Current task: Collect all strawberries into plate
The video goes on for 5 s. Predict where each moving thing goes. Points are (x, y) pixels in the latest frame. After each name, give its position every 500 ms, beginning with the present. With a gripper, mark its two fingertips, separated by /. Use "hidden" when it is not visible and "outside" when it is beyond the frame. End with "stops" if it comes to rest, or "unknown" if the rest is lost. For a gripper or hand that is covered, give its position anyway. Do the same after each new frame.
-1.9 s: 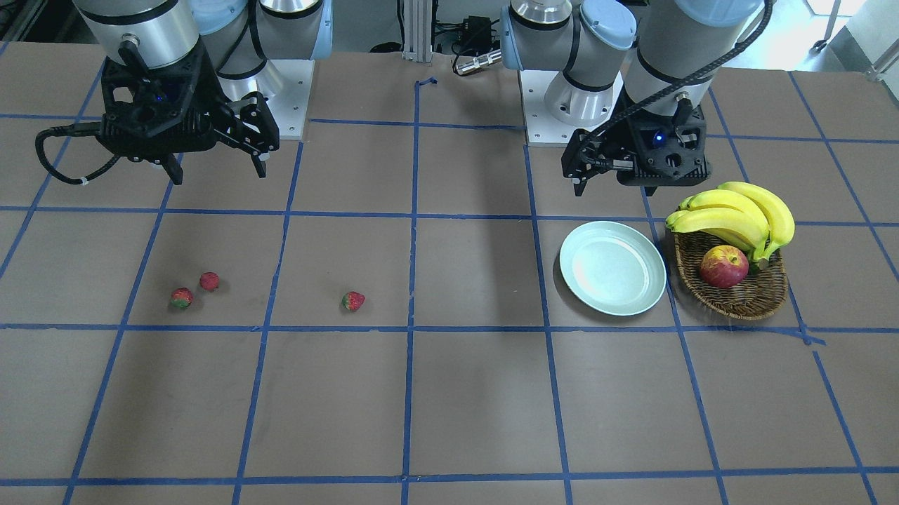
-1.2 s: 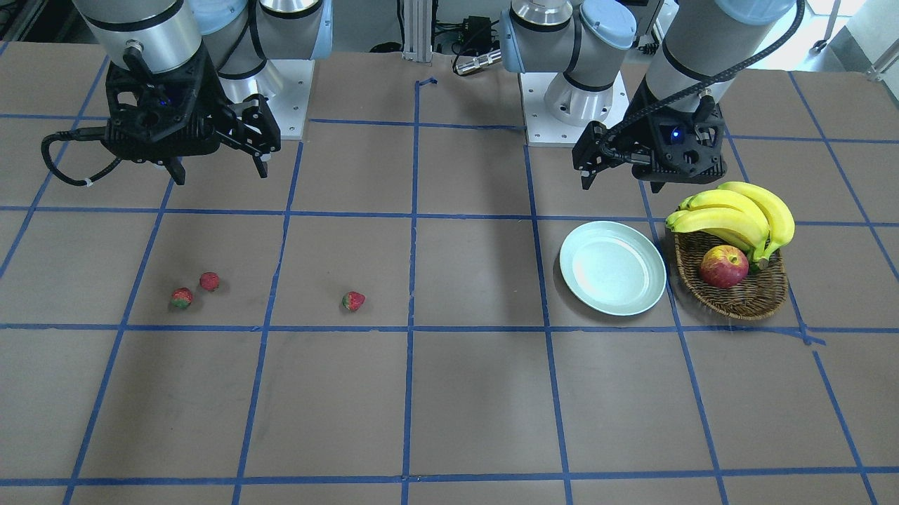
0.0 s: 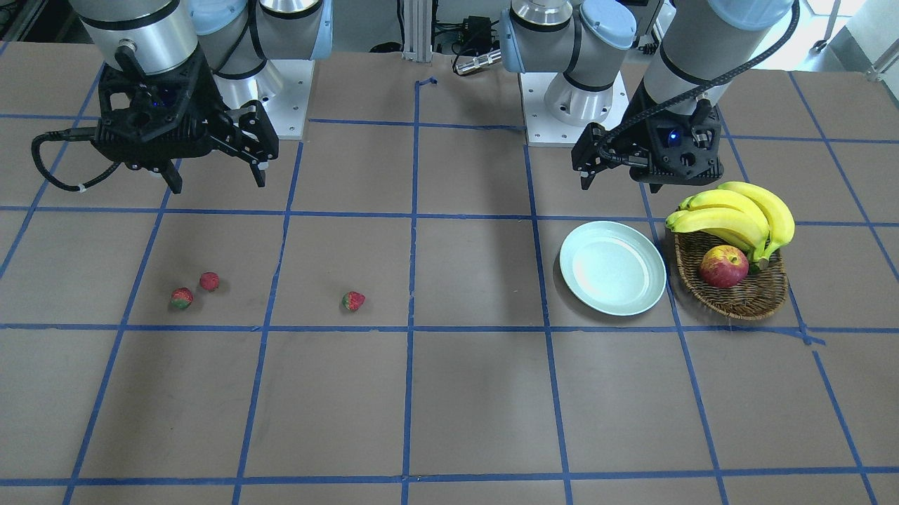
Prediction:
robot's right gripper: (260, 183)/(183, 188) (268, 191)/(194, 197) (351, 266)/(290, 268) (377, 297)/(327, 286) (371, 307)/(326, 291) (370, 312)/(330, 298) (362, 307)/(345, 301) (379, 291)/(362, 286) (442, 269)/(426, 264) (460, 270)/(437, 263) (425, 278)/(377, 270)

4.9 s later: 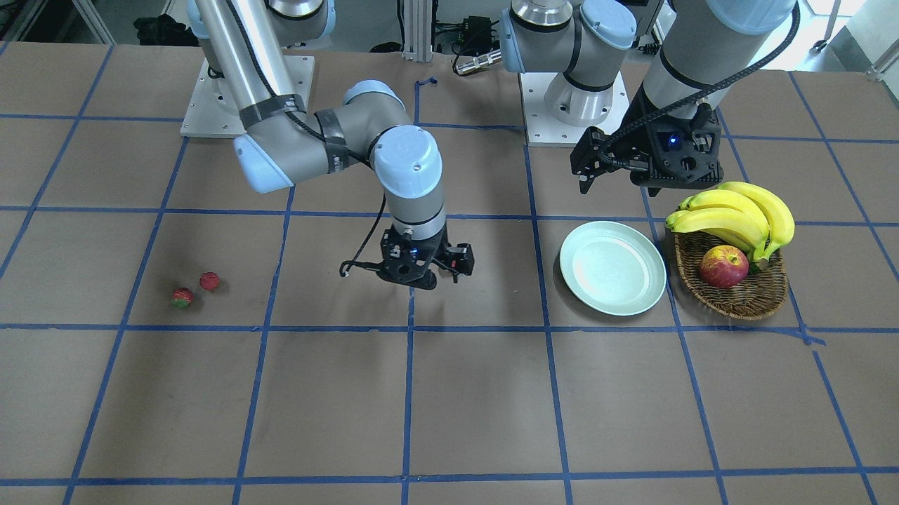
red strawberry: (209, 282) hidden (209, 282) (209, 282) (209, 282) (209, 282) (288, 285) (352, 287) (390, 289) (425, 291) (414, 299)
robot's right gripper: (453, 277)/(408, 267) (298, 279)/(243, 274) (227, 269)/(175, 269) (230, 279)/(179, 277) (237, 282)/(194, 279) (223, 285)/(207, 283) (273, 289)/(257, 286) (396, 284)/(380, 280) (436, 281)/(421, 278) (446, 281)/(412, 276) (365, 293)/(310, 289)

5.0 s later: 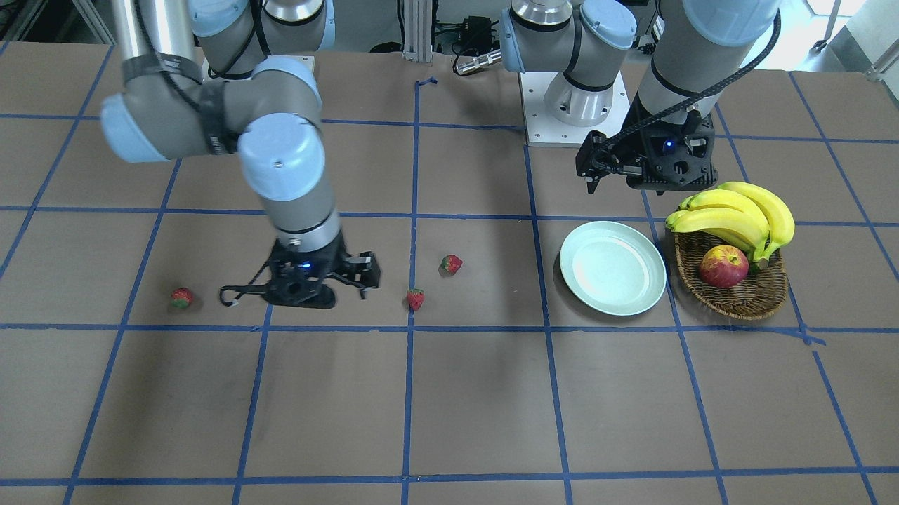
red strawberry: (181, 297) (181, 297) (181, 297) (181, 297) (181, 297) (222, 293) (325, 278) (414, 259) (443, 269) (473, 280) (503, 295)
robot's right gripper: (363, 293)/(309, 289) (221, 305)/(166, 302) (205, 300)/(155, 294) (208, 295)/(165, 291) (200, 297)/(183, 295) (218, 297)/(199, 296) (343, 274)/(325, 273) (425, 257)/(409, 254) (461, 270)/(446, 265) (478, 277)/(456, 268) (482, 277)/(440, 261)

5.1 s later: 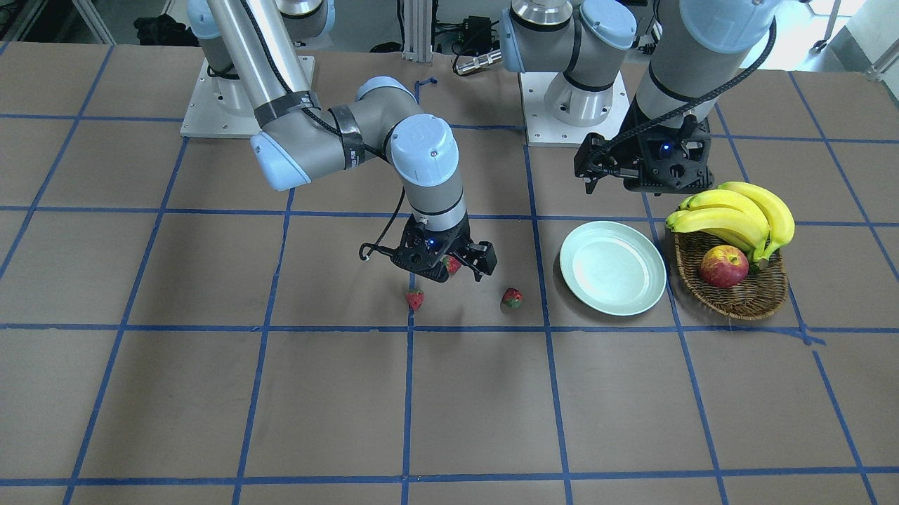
red strawberry: (511, 299) (506, 299) (506, 299) (506, 299) (506, 299) (506, 299) (506, 299) hidden hidden (632, 270) (607, 256)
robot's left gripper: (652, 191)/(590, 190) (652, 192)/(591, 191) (644, 207)/(584, 206) (594, 246)/(539, 241) (566, 273)/(515, 269) (541, 290)/(494, 284) (528, 299)/(485, 293) (514, 301)/(497, 299) (559, 302)/(541, 300) (641, 270)/(622, 268) (641, 269)/(621, 266)
robot's right gripper: (474, 275)/(430, 260) (359, 275)/(305, 264) (255, 239)/(182, 237) (302, 169)/(220, 178) (260, 176)/(177, 183) (242, 176)/(160, 182) (242, 168)/(160, 174) (232, 174)/(150, 178) (226, 176)/(143, 179) (231, 177)/(150, 181) (232, 173)/(151, 177)

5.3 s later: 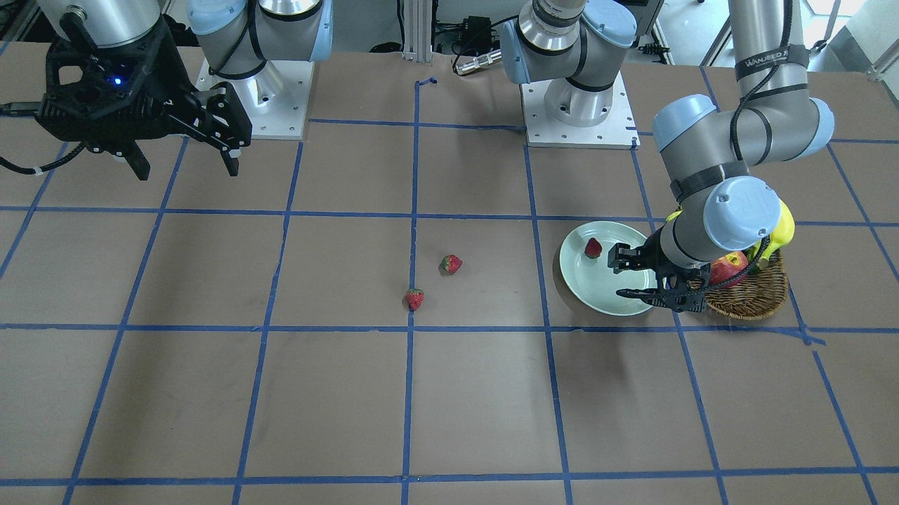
red strawberry: (451, 265) hidden hidden hidden (451, 265) (457, 267) (467, 270) (476, 273) (531, 275) (588, 276) (630, 273)
robot's left gripper: (653, 274)/(617, 269) (619, 290)/(566, 286) (540, 282)/(488, 278) (493, 273)/(446, 266) (480, 273)/(436, 266) (468, 270)/(432, 265) (456, 269)/(441, 267) (479, 276)/(462, 275) (590, 284)/(573, 285) (635, 271)/(620, 273) (645, 269)/(616, 273)

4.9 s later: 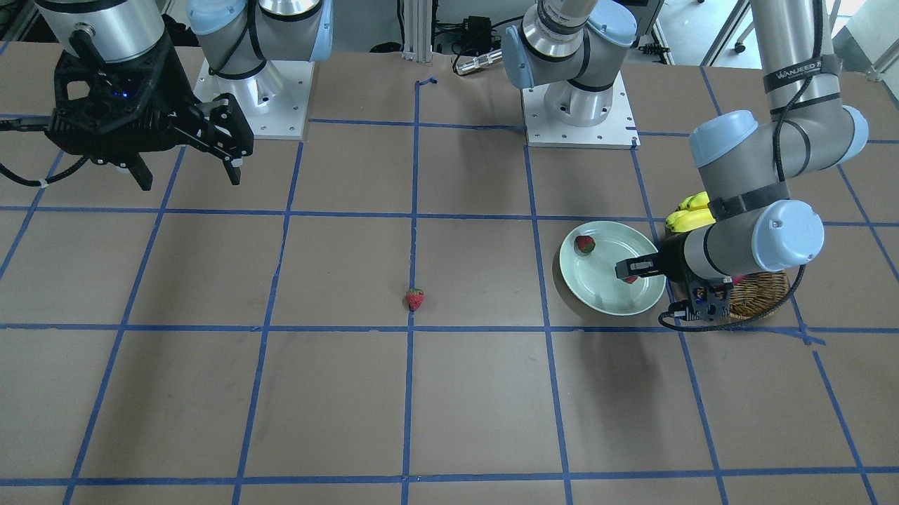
red strawberry: (414, 299) (414, 299) (414, 299) (414, 299) (414, 299) hidden hidden hidden (576, 302) (613, 274) (607, 244)
robot's left gripper: (642, 269)/(619, 272) (644, 277)/(601, 282) (566, 295)/(520, 300) (499, 295)/(451, 298) (452, 299)/(404, 300) (436, 296)/(392, 297) (419, 299)/(402, 299) (483, 314)/(466, 317) (590, 293)/(573, 297) (626, 274)/(609, 278) (682, 277)/(634, 289)

